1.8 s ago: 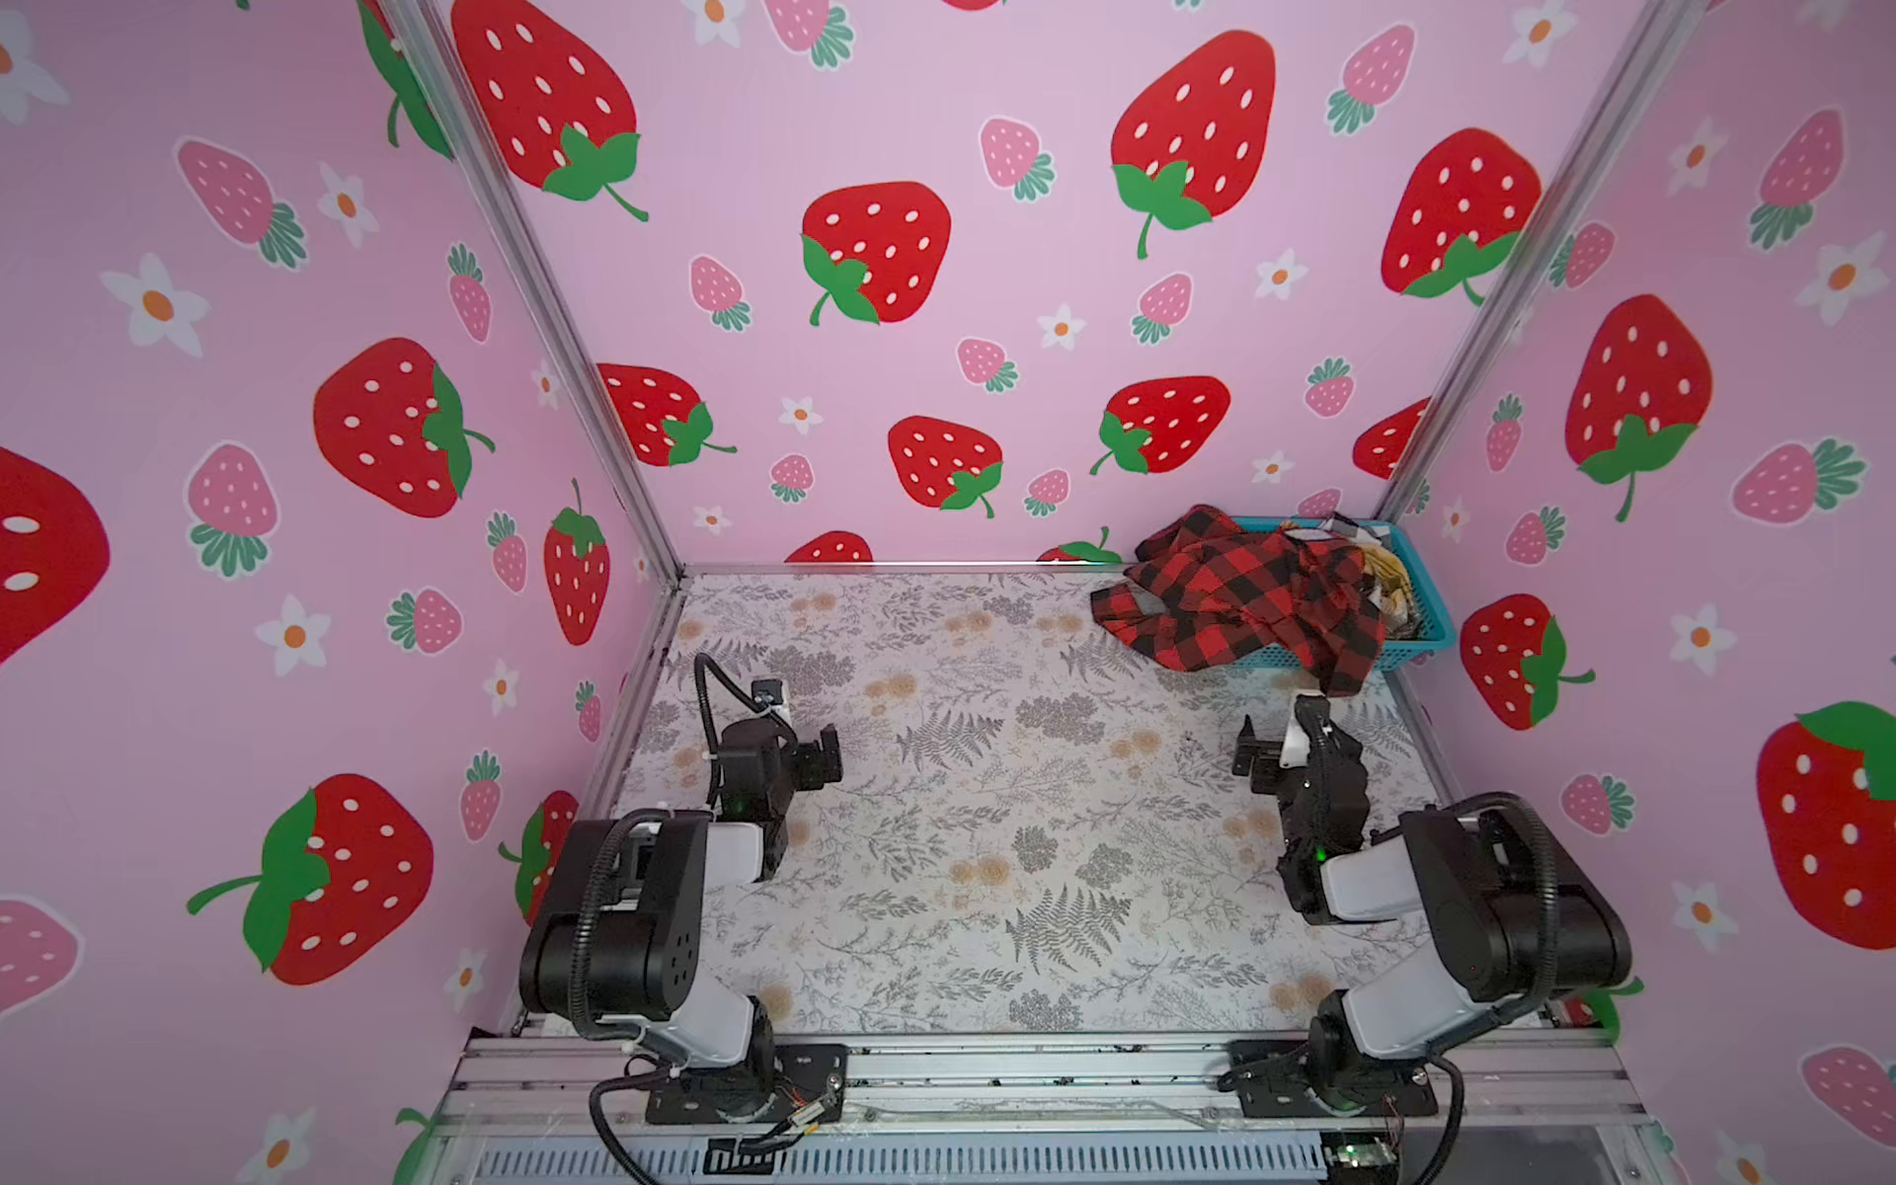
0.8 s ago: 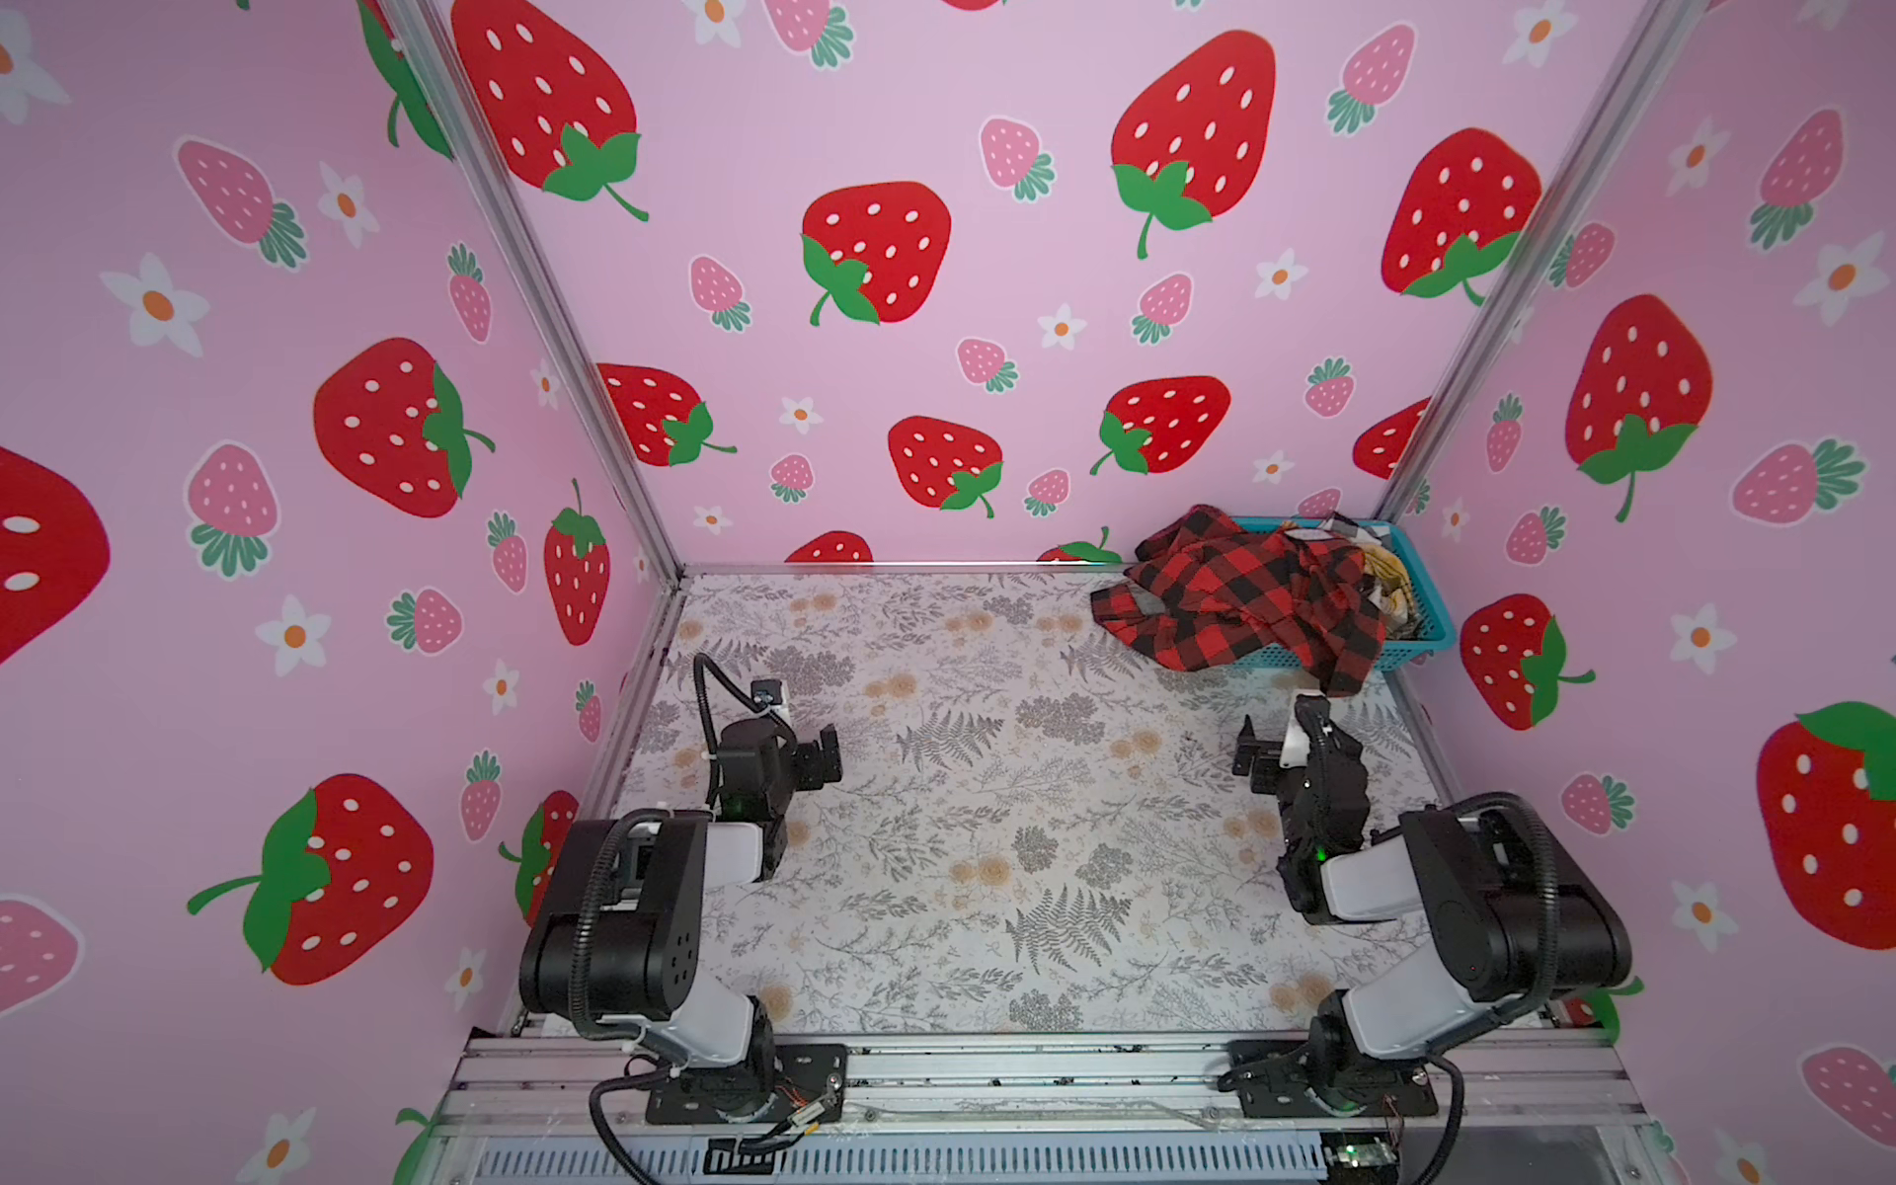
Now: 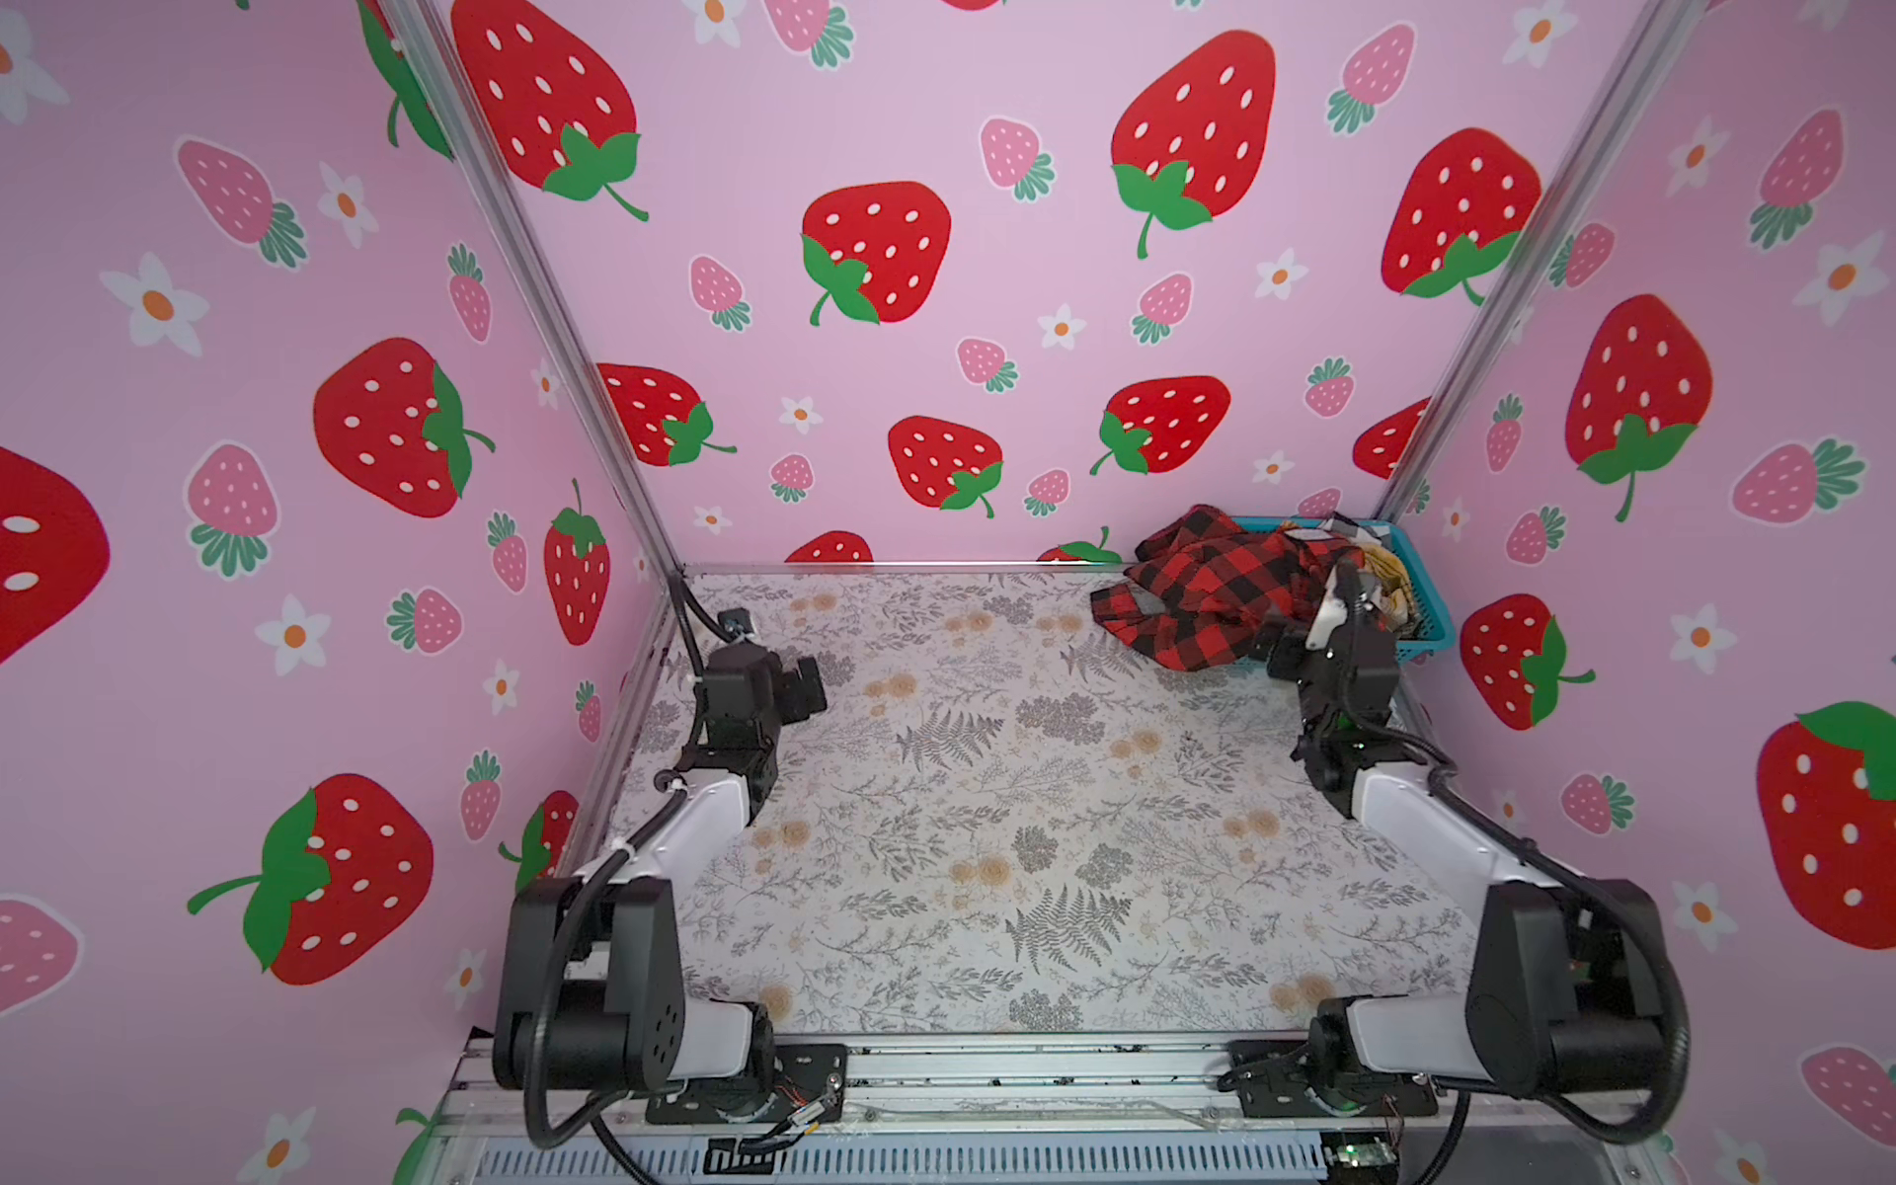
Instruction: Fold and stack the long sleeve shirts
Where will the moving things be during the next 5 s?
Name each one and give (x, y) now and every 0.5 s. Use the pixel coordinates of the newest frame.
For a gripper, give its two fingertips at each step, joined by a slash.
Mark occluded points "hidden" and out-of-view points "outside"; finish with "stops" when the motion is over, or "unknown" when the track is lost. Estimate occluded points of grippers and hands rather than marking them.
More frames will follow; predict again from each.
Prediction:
red and black plaid shirt: (1244, 595) (1244, 595) (1244, 595) (1198, 579) (1071, 657) (1004, 774) (1007, 815) (1007, 815) (1025, 797) stops
robot's left gripper: (733, 679)/(804, 664) (864, 668)/(933, 655) (905, 708)/(971, 703) (907, 682)/(978, 677) (858, 665)/(934, 653) (837, 728)/(908, 705) (856, 895)/(937, 899) (833, 968)/(907, 968) (941, 860)/(942, 860) (907, 587)/(953, 556) (797, 804)/(844, 751)
robot's right gripper: (1272, 610)/(1350, 624) (1268, 576)/(1330, 599) (1308, 602)/(1343, 612) (1272, 520)/(1273, 520) (1146, 435)/(1147, 435) (1143, 617)/(1177, 630) (1178, 697)/(1248, 713) (1169, 710)/(1231, 728) (1173, 716)/(1232, 734) (1164, 701)/(1219, 718) (1146, 731)/(1192, 747)

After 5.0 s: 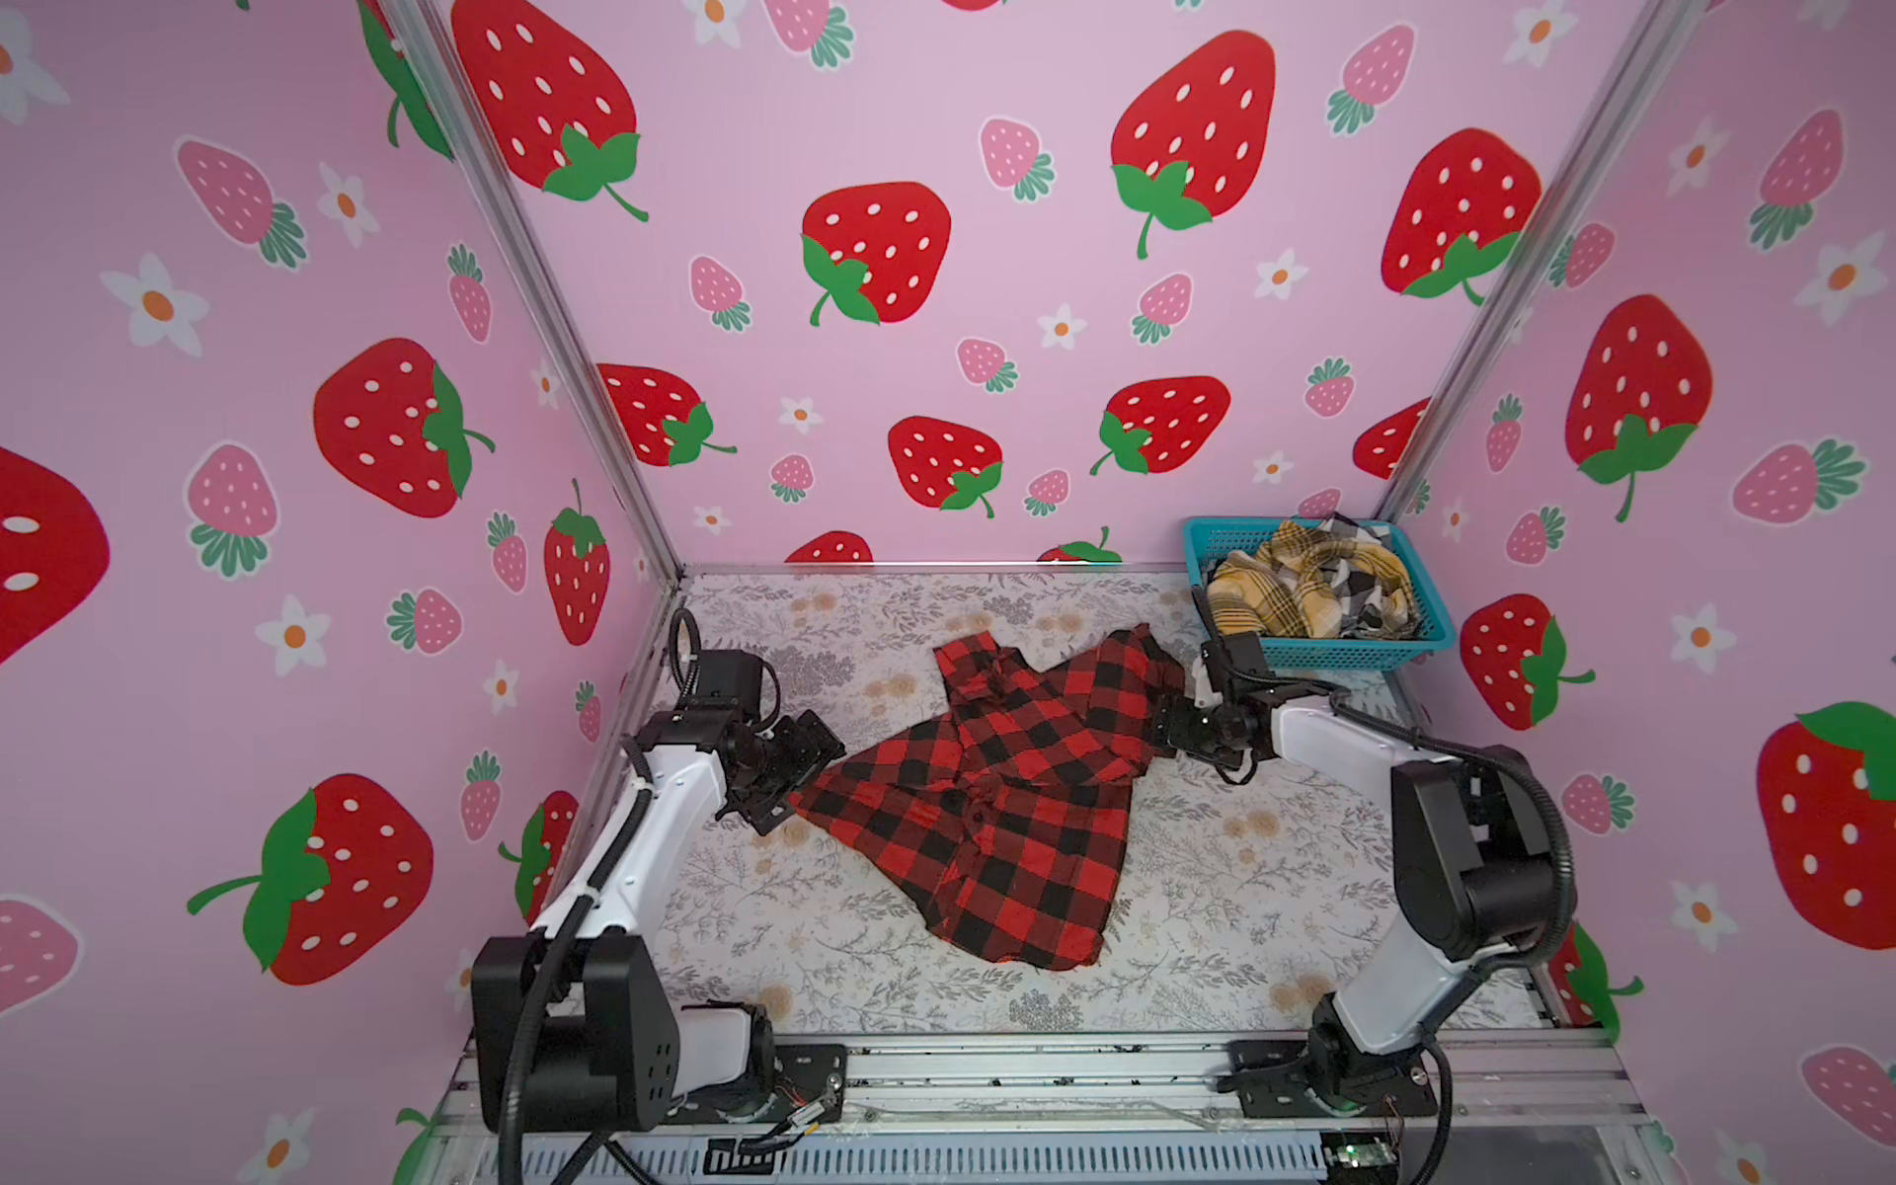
red and black plaid shirt: (1010, 794) (1010, 794) (1007, 794) (978, 723) (948, 652) (918, 581) (969, 579) (966, 670) (965, 670) (964, 684) (966, 712)
robot's left gripper: (797, 804)/(844, 751) (819, 786)/(848, 742) (830, 767)/(840, 753) (822, 784)/(845, 752) (821, 776)/(825, 771) (708, 505)/(709, 505) (781, 718)/(794, 704) (780, 864)/(814, 818) (777, 840)/(806, 798) (786, 787)/(787, 786) (789, 858)/(789, 857)
robot's right gripper: (1146, 731)/(1192, 747) (1138, 727)/(1179, 744) (1126, 740)/(1146, 751) (1124, 752)/(1148, 767) (1129, 750)/(1130, 751) (1137, 432)/(1137, 433) (1174, 617)/(1179, 620) (1148, 743)/(1201, 753) (1099, 677)/(1147, 680) (1129, 731)/(1140, 732) (1145, 787)/(1183, 790)

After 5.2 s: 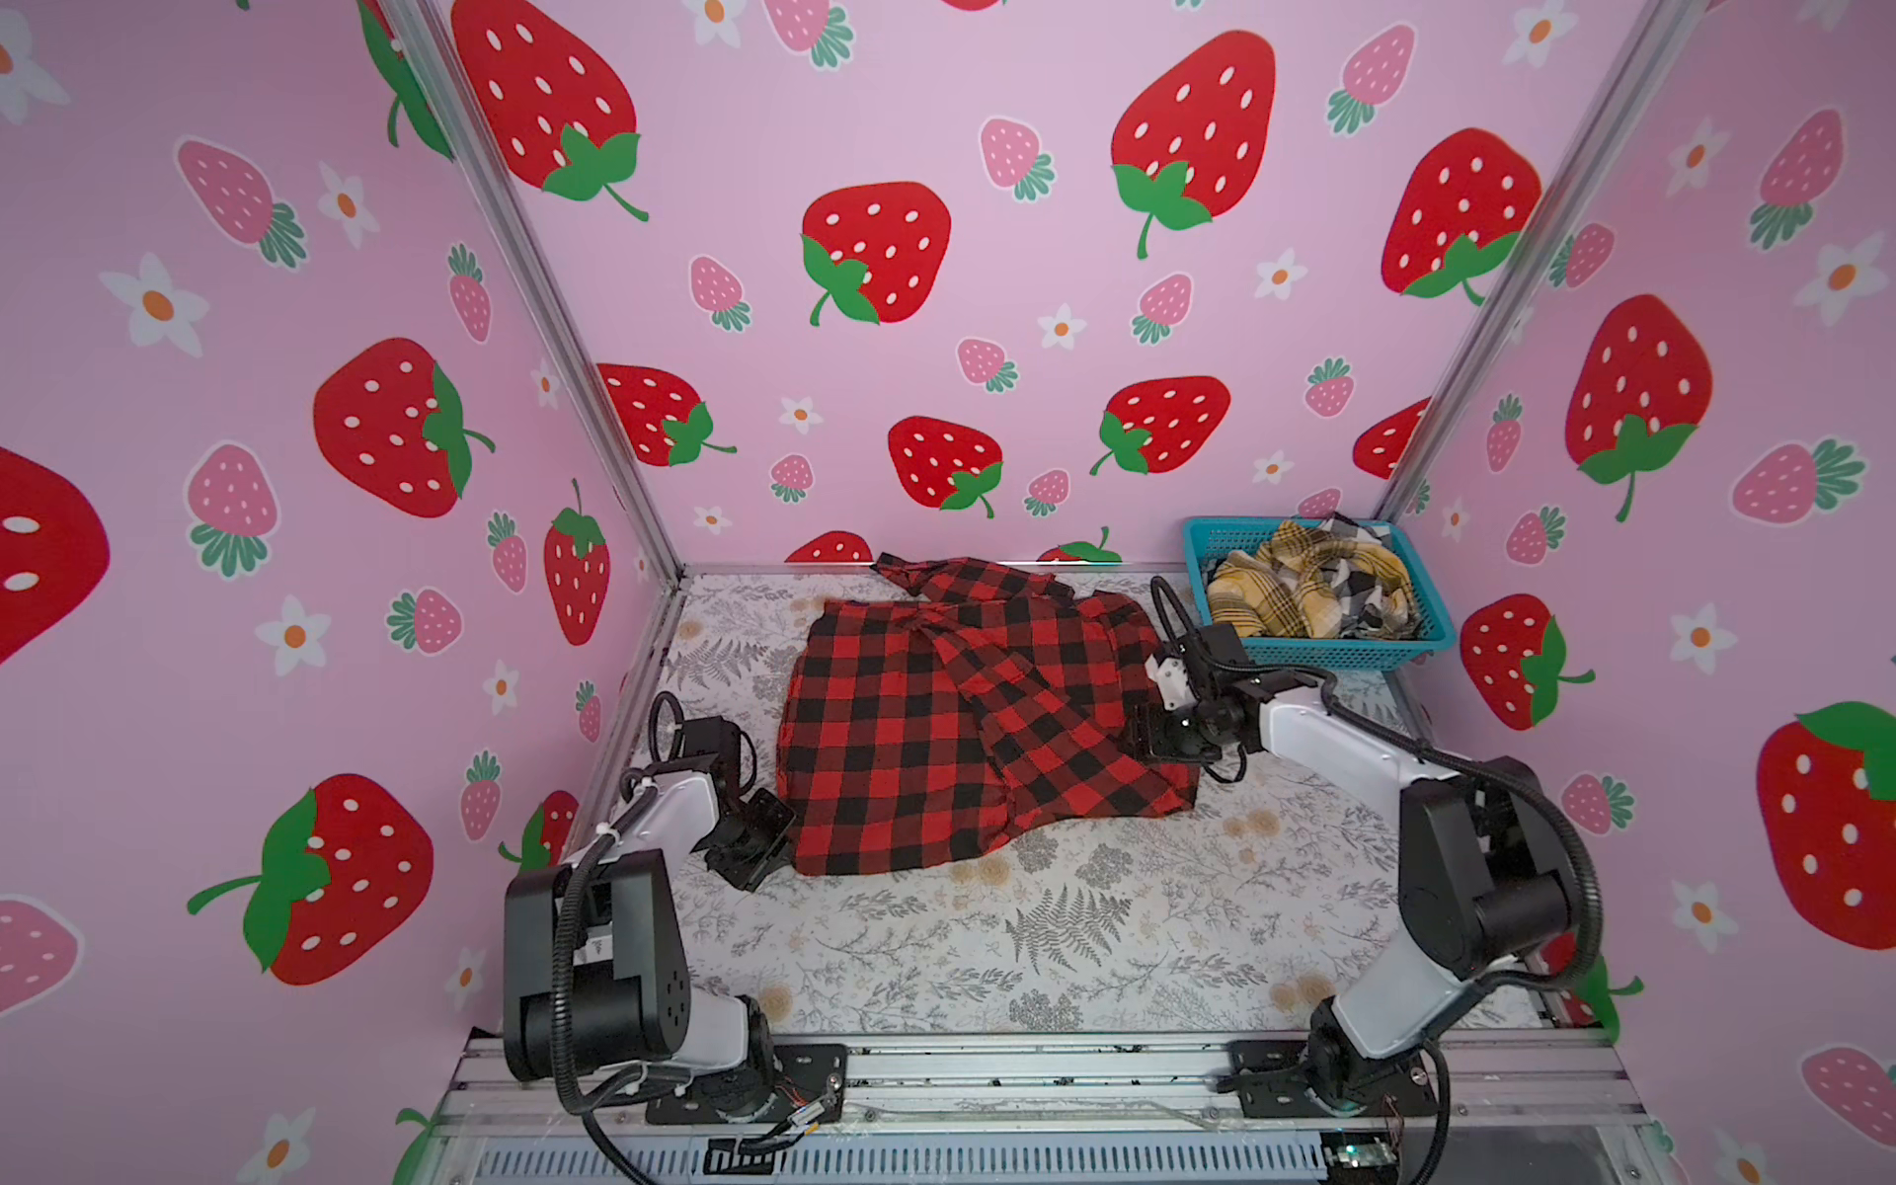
red and black plaid shirt: (966, 720) (966, 720) (966, 720) (975, 699) stops
robot's left gripper: (790, 858)/(790, 858) (788, 847)/(788, 846) (788, 847)/(789, 846) (770, 828)/(771, 827) (803, 714)/(804, 714) (809, 734)/(821, 722) (801, 738)/(826, 714) (822, 769)/(843, 748) (811, 816)/(821, 805) (787, 765)/(818, 734) (778, 749)/(812, 718)
robot's right gripper: (1119, 746)/(1158, 749) (1108, 761)/(1135, 766) (1117, 764)/(1117, 764) (1148, 734)/(1148, 734) (1150, 664)/(1150, 664) (1139, 697)/(1140, 697) (1138, 698)/(1172, 705) (1152, 706)/(1191, 712) (1157, 801)/(1170, 802) (1145, 773)/(1182, 774) (1139, 760)/(1178, 761)

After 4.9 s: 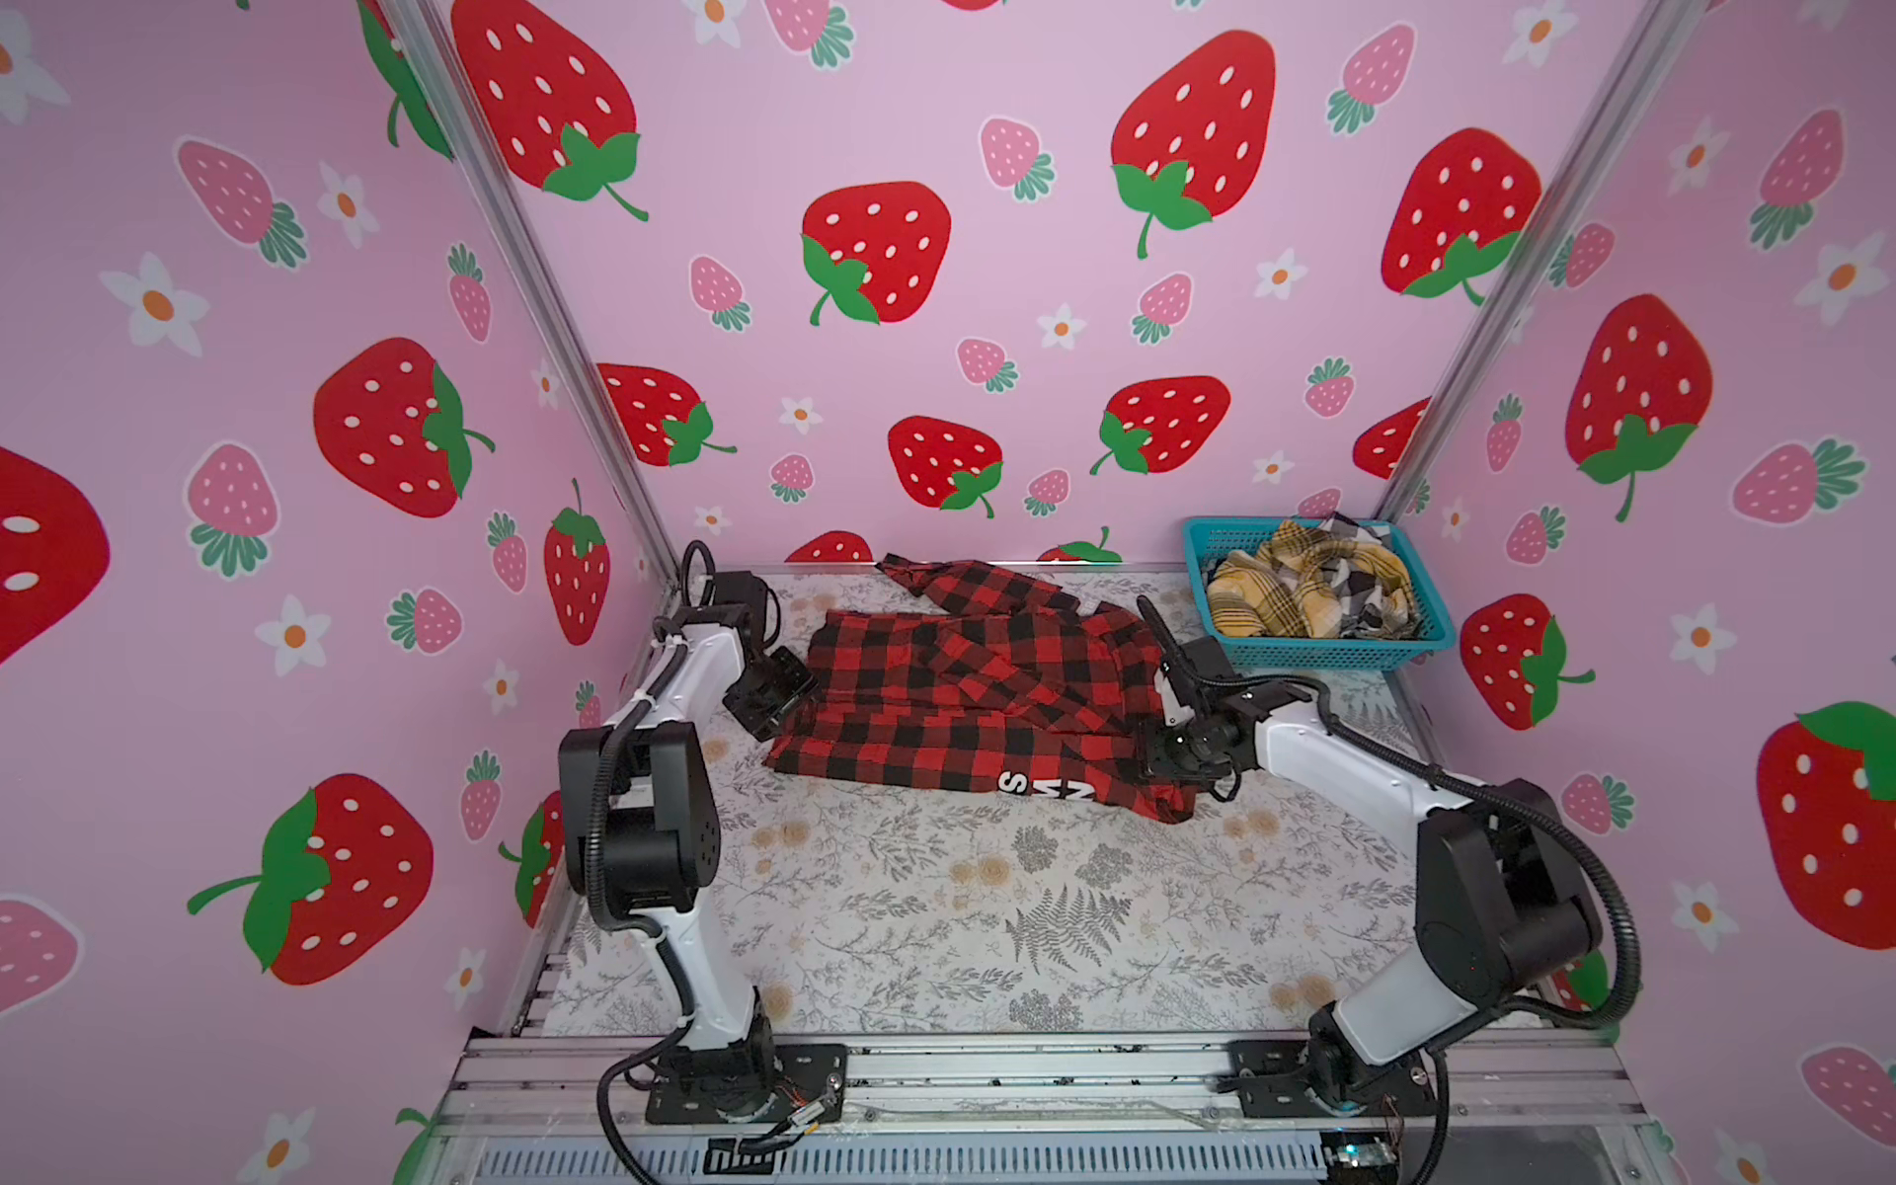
red and black plaid shirt: (986, 693) (986, 693) (986, 693) (986, 712) (986, 731) (986, 751) stops
robot's left gripper: (784, 729)/(816, 699) (769, 763)/(801, 735) (794, 758)/(795, 757) (793, 841)/(794, 840) (789, 819)/(790, 819) (790, 873)/(802, 861) (827, 688)/(869, 665) (927, 691)/(963, 679) (949, 682)/(964, 676) (965, 674)/(966, 674) (1001, 558)/(1002, 557)
robot's right gripper: (1138, 760)/(1176, 761) (1140, 760)/(1177, 762) (1159, 758)/(1160, 758) (1145, 777)/(1190, 782) (1141, 745)/(1143, 745) (1153, 835)/(1173, 838) (1115, 731)/(1149, 734) (1139, 786)/(1174, 790) (1143, 799)/(1176, 804) (1145, 795)/(1176, 800) (1108, 700)/(1163, 698)

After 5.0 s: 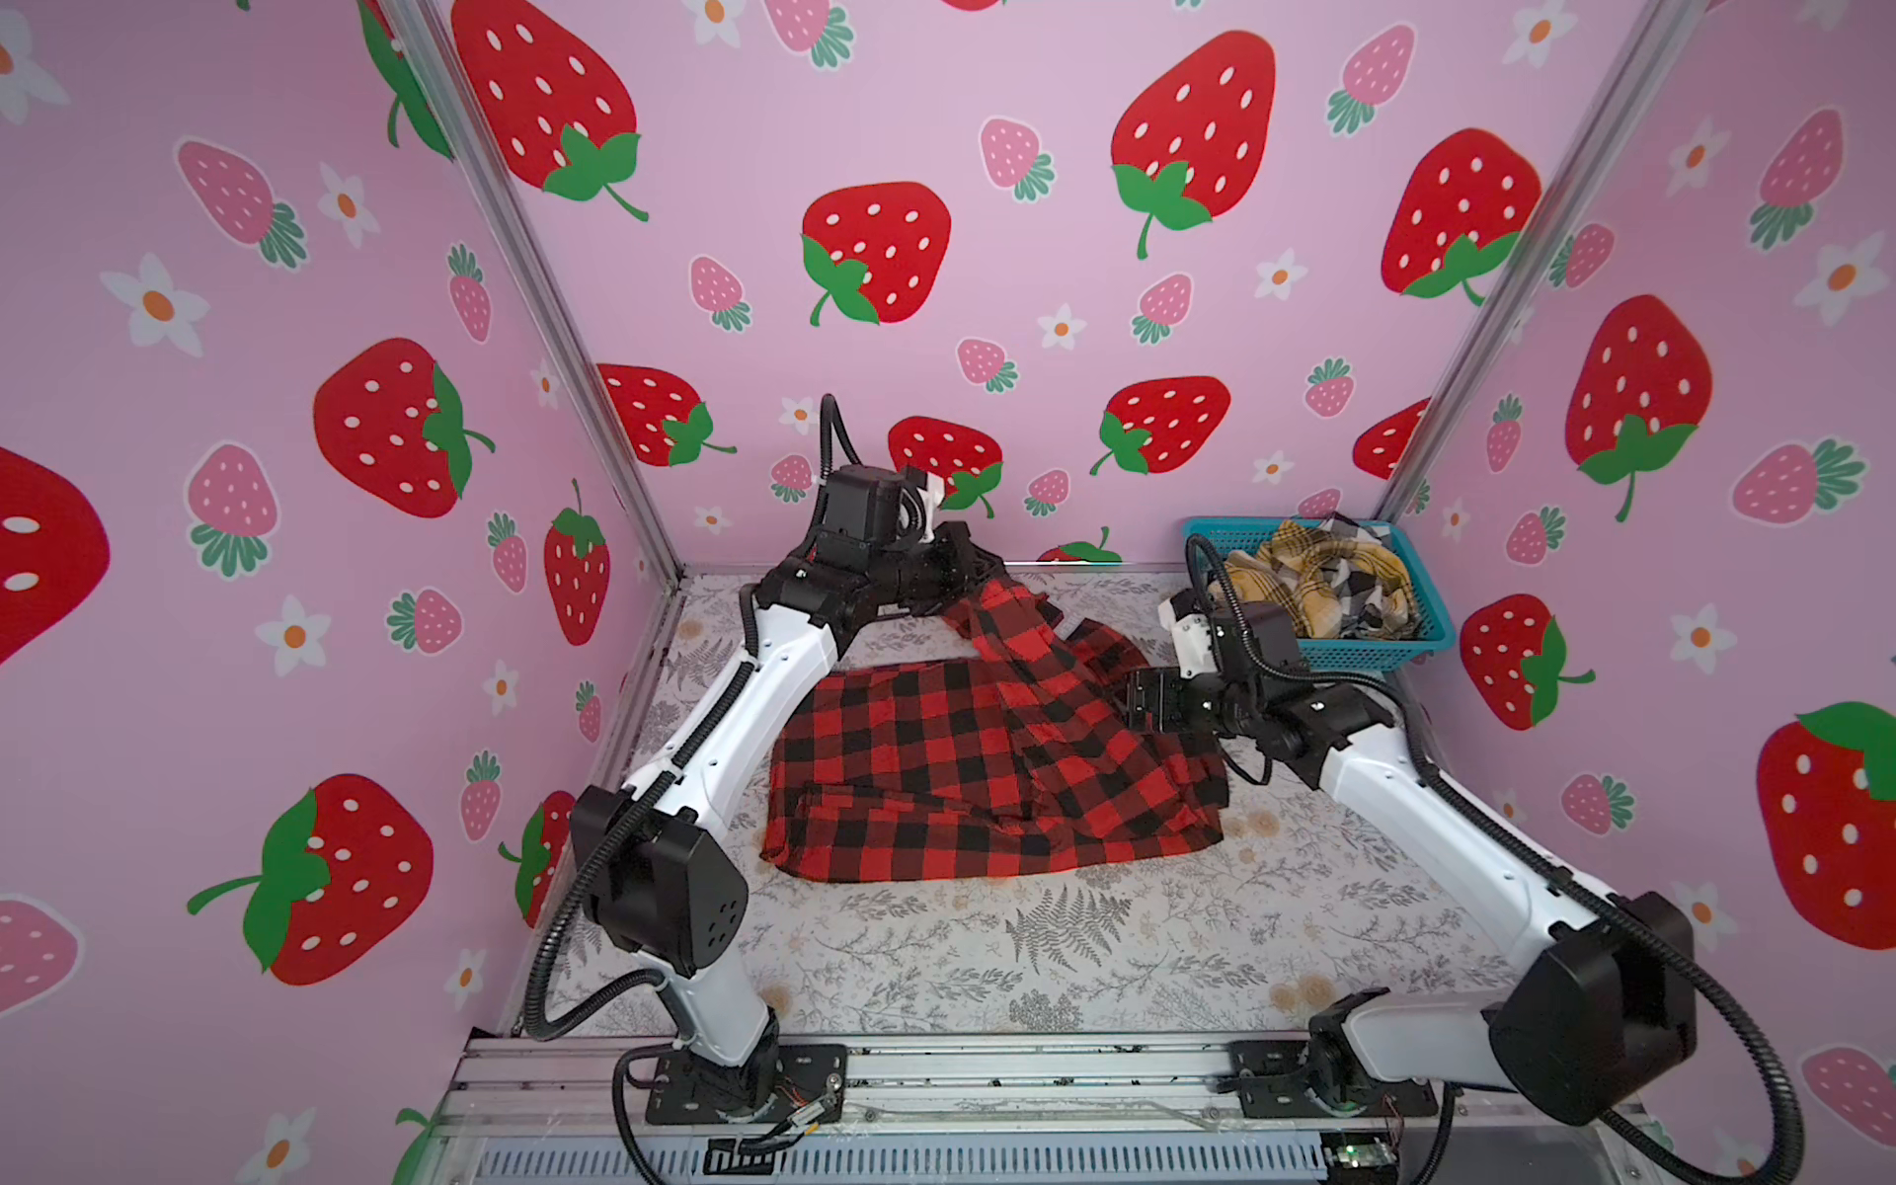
robot's left gripper: (1003, 565)/(1004, 564) (972, 688)/(973, 688) (961, 713)/(962, 713) (876, 751)/(916, 713) (921, 780)/(949, 735) (939, 758)/(939, 757) (922, 718)/(923, 716) (913, 749)/(914, 747) (860, 755)/(862, 753) (823, 783)/(824, 781) (806, 799)/(807, 798)
robot's right gripper: (1105, 693)/(1160, 690) (1040, 726)/(1091, 713) (957, 778)/(994, 748) (986, 744)/(987, 743) (958, 777)/(959, 776) (956, 786)/(960, 782) (1129, 700)/(1191, 717) (1108, 764)/(1135, 802) (1121, 766)/(1122, 767) (1123, 802)/(1123, 803) (1124, 807)/(1131, 819)

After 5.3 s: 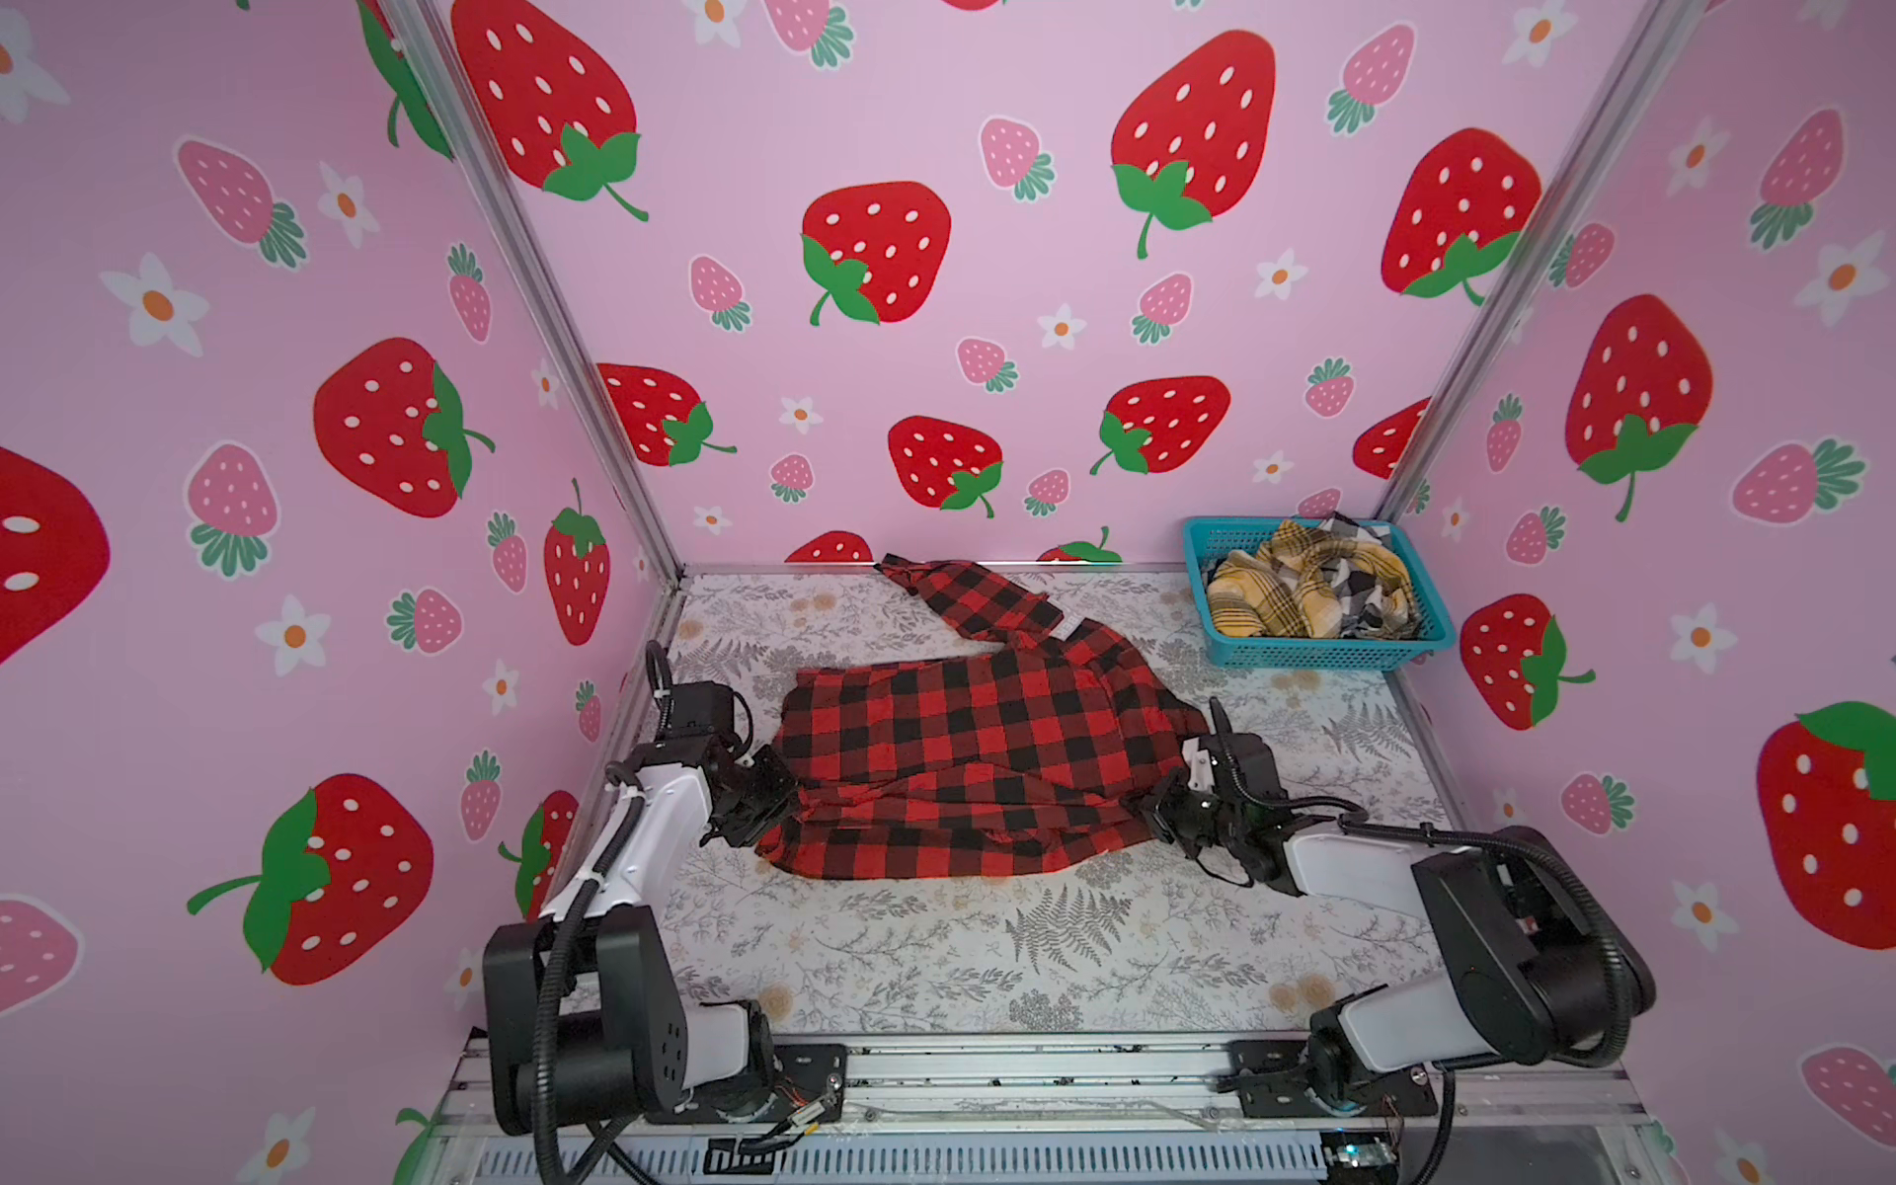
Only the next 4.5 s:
red and black plaid shirt: (986, 747) (986, 747) (990, 750) (980, 764) (974, 788) (978, 788) (978, 788) (979, 786) (981, 798) (981, 810)
robot's left gripper: (794, 805)/(795, 803) (775, 844)/(799, 818) (798, 805)/(808, 795) (810, 853)/(811, 853) (762, 804)/(785, 774) (756, 714)/(790, 683) (803, 706)/(807, 703) (802, 701)/(803, 700) (790, 744)/(792, 743) (785, 778)/(787, 777)
robot's right gripper: (1123, 802)/(1123, 802) (1117, 802)/(1142, 831) (1123, 749)/(1136, 754) (1119, 847)/(1128, 849) (1083, 771)/(1124, 777) (1067, 638)/(1112, 640) (1072, 656)/(1097, 655) (1098, 658)/(1099, 658) (1127, 696)/(1127, 696) (1121, 767)/(1121, 767)

